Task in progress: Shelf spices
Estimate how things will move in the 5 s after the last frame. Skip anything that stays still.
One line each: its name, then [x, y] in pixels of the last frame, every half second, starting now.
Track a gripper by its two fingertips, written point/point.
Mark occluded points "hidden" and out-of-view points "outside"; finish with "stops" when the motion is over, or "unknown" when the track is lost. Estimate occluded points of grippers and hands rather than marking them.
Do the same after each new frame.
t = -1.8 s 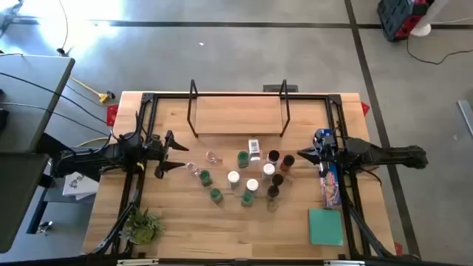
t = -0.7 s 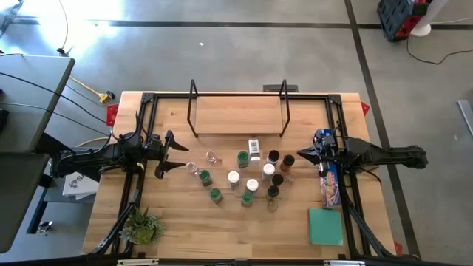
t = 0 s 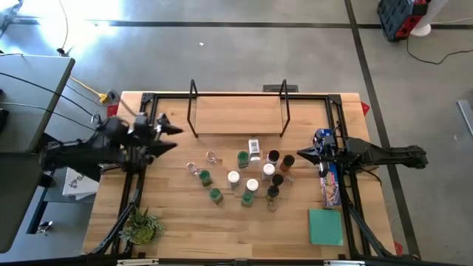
robot's left gripper: [185, 132]/[180, 145] [213, 120]/[210, 129] [217, 132]/[223, 141] [217, 144]/[217, 157] [210, 147]/[209, 159] [214, 148]/[213, 159] [222, 150]/[220, 161] [225, 151]/[223, 161] [223, 154]/[222, 161] [226, 113]/[227, 120] [212, 94]/[215, 99]

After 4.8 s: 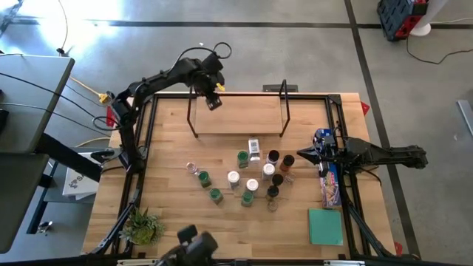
small clear glass shaker: [192, 168] [192, 168] [192, 168] [192, 168] [192, 168] [192, 168] [192, 168] [192, 168] [199, 161] [219, 139] hidden
robot's left gripper: [212, 95]/[215, 101] [215, 96]/[218, 102] [217, 94]/[220, 101] [215, 89]/[220, 98] [201, 103]/[204, 116] [185, 152]/[186, 166] [188, 159]/[188, 173] [194, 164]/[193, 175] [193, 161]/[193, 169] [227, 119]/[229, 127] [218, 110]/[221, 116]

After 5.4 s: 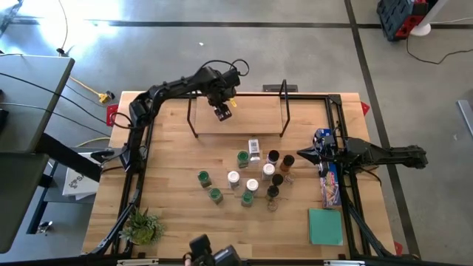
robot's left gripper: [216, 104]/[220, 112] [215, 101]/[219, 109] [214, 100]/[218, 108] [213, 97]/[216, 105] [216, 87]/[220, 96] [211, 120]/[214, 129] [226, 148]/[227, 160] [230, 162]/[230, 177] [239, 140]/[245, 154] [234, 147]/[243, 159] [205, 129]/[216, 142]

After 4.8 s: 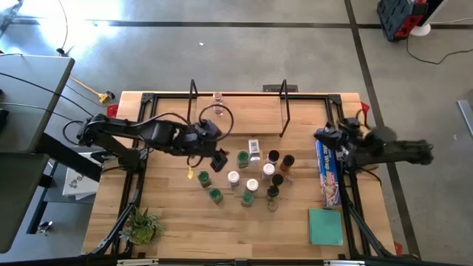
small clear glass shaker: [288, 178] [288, 178] [288, 178] hidden hidden hidden [268, 149] hidden hidden hidden hidden
robot's left gripper: [218, 139]/[228, 151] [189, 122]/[200, 136] [179, 127]/[189, 141] [178, 131]/[189, 144] [178, 132]/[190, 144] [178, 132]/[190, 144] [179, 131]/[191, 144] [176, 139]/[186, 152] stops
robot's right gripper: [312, 135]/[312, 135] [300, 182]/[300, 182] [296, 189]/[297, 181] [289, 181]/[292, 172] [281, 184]/[284, 175] [290, 186]/[292, 179] [265, 150]/[267, 142] [224, 126]/[227, 120] [217, 128]/[220, 122] [215, 123]/[221, 115] [218, 118]/[223, 109]

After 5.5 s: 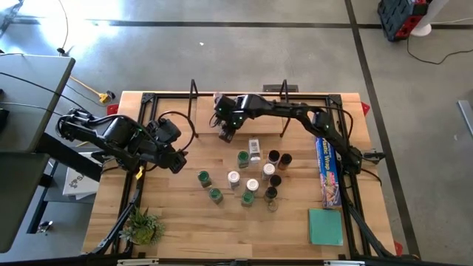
small clear glass shaker: [272, 205] [272, 205] [272, 205] [272, 205] [272, 205] [272, 205] [272, 205] [272, 205] [257, 220] [246, 234] hidden
black-capped spice jar: [271, 194] [271, 194] [271, 194] [271, 194] [271, 194] [271, 194] [271, 194] [271, 194] [260, 199] [257, 201] [257, 201]
robot's left gripper: [176, 139]/[187, 152] [176, 139]/[187, 152] [177, 139]/[187, 152] [177, 137]/[188, 150] [195, 131]/[204, 145] [205, 135]/[213, 150] [194, 144]/[200, 160] [193, 145]/[199, 161] [192, 152]/[196, 169] [195, 170]/[198, 188] [240, 224]/[237, 244]
robot's right gripper: [226, 131]/[227, 128] [219, 126]/[220, 125] [219, 124]/[220, 123] [227, 115]/[228, 114] [273, 137]/[274, 135] [291, 212]/[289, 210] [286, 225]/[284, 215] [275, 211]/[276, 201] [254, 227]/[253, 216] [278, 207]/[275, 194] [315, 175]/[314, 163]

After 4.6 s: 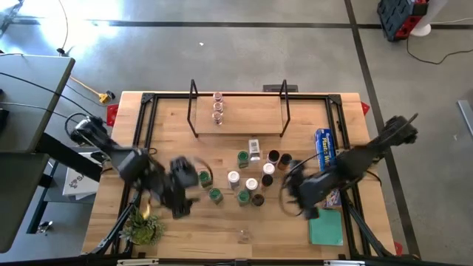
robot's left gripper: [198, 181]/[200, 200] [248, 225]/[246, 244] [252, 226]/[248, 243] [248, 228]/[245, 243] [250, 228]/[247, 240] [249, 231]/[248, 241] [234, 201]/[237, 210] [222, 131]/[227, 138] [214, 119]/[221, 123] stops
robot's right gripper: [289, 201]/[286, 188] [318, 173]/[317, 161] [322, 174]/[321, 161] [322, 173]/[321, 161] [322, 173]/[321, 161] [321, 173]/[321, 161] [319, 168]/[319, 156] [315, 162]/[316, 149] [313, 158]/[316, 146] stops

